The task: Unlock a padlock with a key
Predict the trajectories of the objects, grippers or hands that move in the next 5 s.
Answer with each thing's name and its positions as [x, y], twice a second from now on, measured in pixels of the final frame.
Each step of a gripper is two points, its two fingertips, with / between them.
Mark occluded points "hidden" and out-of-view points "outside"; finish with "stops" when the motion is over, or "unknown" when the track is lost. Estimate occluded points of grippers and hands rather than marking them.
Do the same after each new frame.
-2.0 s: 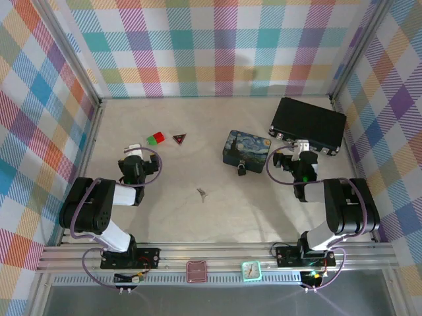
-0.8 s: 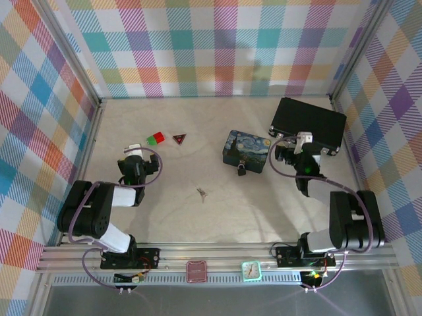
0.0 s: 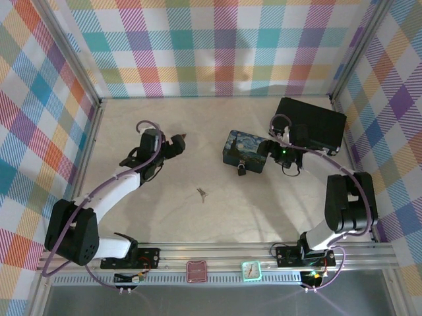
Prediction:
blue Starry Night tin box: [247, 151] [231, 149] [219, 147] stops
small black padlock: [241, 169] [231, 167] [221, 167] hidden hidden hidden hidden [221, 167] [221, 167] hidden hidden
silver keys on a ring: [202, 194] [202, 194] [202, 194] [202, 194] [202, 194] [202, 194] [214, 199] [226, 198] [229, 194] hidden [231, 192]
robot's left gripper: [156, 145]/[177, 138] [166, 151]/[186, 144] [161, 155]/[181, 147] [151, 162]/[169, 150] [141, 168]/[159, 155] [141, 168]/[159, 155] [149, 165]/[166, 153] [171, 167]/[189, 157] [175, 163]/[192, 154] [172, 164]/[190, 154] [171, 163]/[189, 153]
robot's right gripper: [260, 150]/[275, 156] [240, 143]/[252, 145] [229, 141]/[244, 140] [204, 188]/[219, 181] [196, 193]/[205, 186] [201, 191]/[205, 188] [209, 192]/[210, 191] [229, 190]/[230, 189] [228, 189]/[236, 186] [230, 191]/[237, 189] [231, 186]/[232, 186]

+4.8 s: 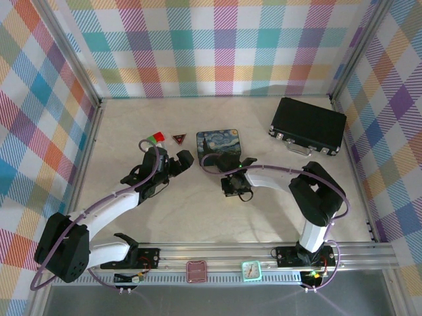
silver keys on a ring: [228, 194] [235, 190] [232, 179] [230, 168] [231, 162] [233, 156] [227, 155] [226, 155] [226, 153] [225, 153] [229, 155]
robot's left gripper: [172, 164]/[189, 154] [179, 163]/[197, 154] [209, 166]/[223, 159] [220, 157]/[228, 152] [224, 153]/[226, 152] [225, 142]/[225, 142] [230, 138]/[230, 138] stops
robot's right gripper: [230, 189]/[234, 189] [239, 185]/[239, 185] [238, 171]/[239, 171] [234, 163]/[234, 163] [230, 159]/[231, 159] [235, 152]/[241, 152] [230, 149]/[233, 146] [229, 150]/[230, 149] stops

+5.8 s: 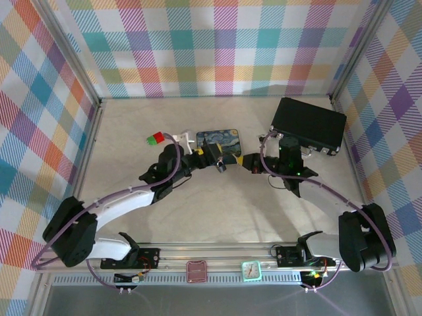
blue Starry Night tin box: [219, 147] [219, 147] [218, 147] [213, 145] [213, 144] [214, 142] [216, 141] [218, 140] stops
small black padlock: [221, 167] [221, 167] hidden hidden hidden [225, 156] [226, 155] stops
silver keys on a ring: [235, 157] [250, 173] [250, 168] [252, 168] [247, 172] [242, 173] [239, 170] [237, 168] [234, 166] [233, 164] [232, 163]
robot's left gripper: [204, 146]/[218, 144] [213, 168]/[227, 166] [216, 162]/[225, 161] [224, 160]/[227, 159] [222, 158]/[224, 157] [226, 150]/[228, 149] stops
robot's right gripper: [239, 157]/[240, 157] [251, 167]/[252, 167] [253, 165]/[253, 165] [255, 165]/[256, 165] [250, 171]/[251, 171] [242, 169]/[242, 170] [238, 164]/[238, 165] [236, 164]/[236, 164] [236, 162]/[236, 162] [234, 161]/[234, 161] [232, 159]/[232, 159]

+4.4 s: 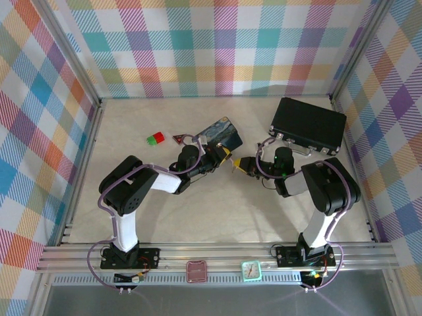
silver keys on a ring: [233, 165] [232, 163] [231, 163] [229, 161] [232, 160] [235, 159] stops
robot's right gripper: [234, 161]/[234, 161] [232, 159]/[233, 160] [232, 159]/[232, 159] [232, 157]/[232, 157] [232, 153]/[232, 153] [241, 151]/[244, 155] [238, 153]/[242, 155] [234, 152]/[236, 153] [233, 151]/[235, 152] [236, 151]/[239, 152] [234, 153]/[235, 153]

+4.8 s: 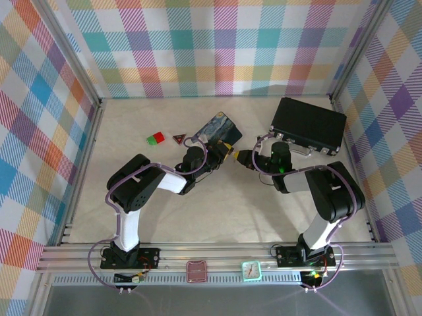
blue Starry Night tin box: [218, 134] [218, 135] [216, 135] [222, 132] [222, 136] [221, 142] [221, 143] [221, 143] [221, 143] [220, 142] [222, 139]
small black padlock: [229, 148] [228, 149] [227, 148] [228, 145] [225, 146] [219, 158] hidden hidden hidden hidden hidden
silver keys on a ring: [233, 156] [232, 156] [231, 155] [233, 153] [230, 153] [226, 166] hidden hidden hidden [216, 174] [219, 172]
robot's left gripper: [230, 146]/[230, 144] [229, 146]/[229, 145] [228, 146]/[228, 145] [229, 142]/[230, 142] [226, 141]/[227, 140] [221, 157]/[222, 156] [216, 161]/[222, 156] [194, 157]/[201, 150] [173, 151]/[181, 143] stops
robot's right gripper: [235, 153]/[236, 153] [233, 152]/[234, 153] [233, 152]/[233, 152] [234, 150]/[234, 150] [231, 149]/[231, 149] [234, 157]/[236, 162] [240, 162]/[248, 164] [219, 169]/[230, 165] [212, 170]/[223, 162] [215, 168]/[222, 162] [219, 158]/[220, 157]

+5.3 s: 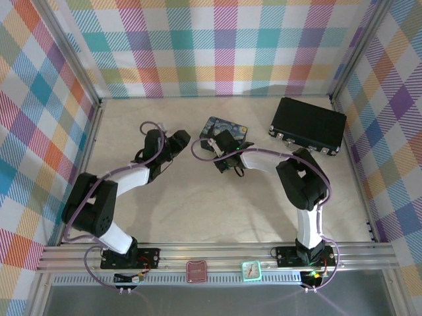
blue Starry Night tin box: [224, 137] [223, 142] [222, 140] [221, 140] [221, 140] [220, 140] [219, 140] [217, 139] [215, 140] stops
small black padlock: hidden [220, 159] [216, 157] [215, 156] [215, 156] [214, 156] [215, 157] [215, 159] [212, 160] [209, 160] [203, 162]
silver keys on a ring: [221, 170] [222, 165] [218, 163] [218, 164] [218, 164] [219, 164] [220, 165] [221, 165] [221, 165] [219, 165] [214, 165]
robot's left gripper: [179, 140]/[187, 133] [192, 135]/[200, 129] [200, 138]/[207, 134] [196, 142]/[203, 137] [208, 153]/[212, 150] [210, 152]/[213, 149] [213, 149]/[213, 149] [212, 149]/[212, 149] [207, 150]/[207, 150] [202, 153]/[202, 153] [195, 154]/[195, 154]
robot's right gripper: [220, 160]/[221, 159] [224, 165]/[225, 164] [219, 162]/[220, 161] [218, 160]/[219, 160] [216, 160]/[217, 160] [216, 160]/[217, 160] [217, 162]/[224, 159] [233, 139]/[246, 140] [232, 137]/[245, 141] stops

